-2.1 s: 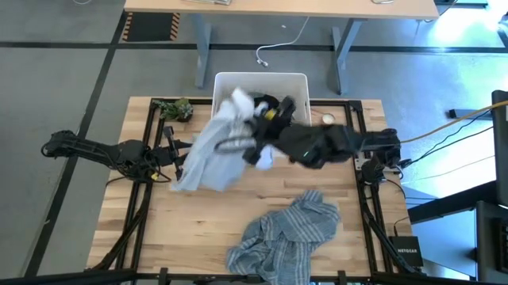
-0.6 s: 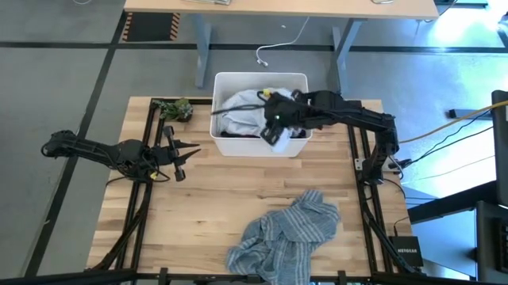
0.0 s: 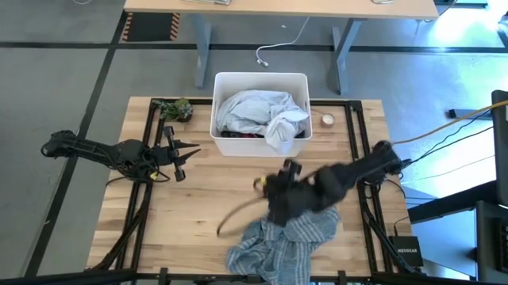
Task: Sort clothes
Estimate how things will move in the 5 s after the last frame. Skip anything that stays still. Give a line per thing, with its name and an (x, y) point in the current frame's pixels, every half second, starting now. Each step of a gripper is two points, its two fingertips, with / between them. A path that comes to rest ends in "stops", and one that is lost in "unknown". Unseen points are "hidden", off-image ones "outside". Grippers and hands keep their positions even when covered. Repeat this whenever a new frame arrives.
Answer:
blue striped shirt: (284, 239) (284, 239) (283, 237) (277, 228) (262, 201) (248, 154) (251, 134) (250, 140) stops
robot's right gripper: (264, 195)/(269, 181) (269, 246)/(269, 232) (264, 245)/(263, 233) (258, 221)/(258, 220) (251, 199)/(251, 199) (254, 139)/(255, 138) (270, 57)/(271, 57) (257, 85)/(265, 79) (253, 168)/(259, 156) (251, 184)/(248, 175) (255, 173)/(253, 166)

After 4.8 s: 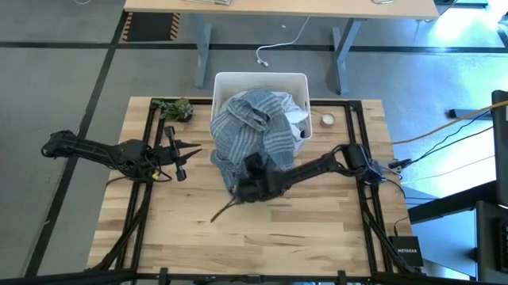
blue striped shirt: (251, 142) (251, 145) (252, 144) (255, 130) (259, 116) (260, 108) stops
robot's right gripper: (253, 172)/(250, 164) (257, 178)/(257, 177) (239, 169)/(239, 168) (269, 58)/(269, 58) (274, 67)/(275, 66) (269, 128)/(278, 119) (286, 181)/(292, 171) (275, 145)/(283, 135) (262, 114)/(271, 106) (260, 127)/(268, 122) (255, 121)/(263, 112)

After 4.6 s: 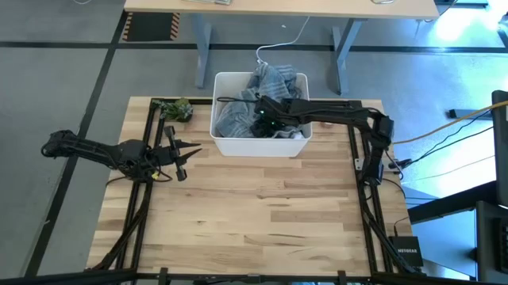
robot's left gripper: (200, 145)/(201, 148) (200, 144)/(200, 147) (199, 153)/(199, 153) (200, 165)/(200, 165) (195, 164)/(195, 164) (195, 164)/(195, 164) (196, 166)/(195, 166) (196, 159)/(196, 159) stops
robot's right gripper: (259, 127)/(267, 122) (260, 124)/(267, 115) (282, 145)/(282, 144) (291, 156)/(291, 153) (299, 159)/(299, 156) (310, 156)/(310, 153) (314, 163)/(314, 160) stops

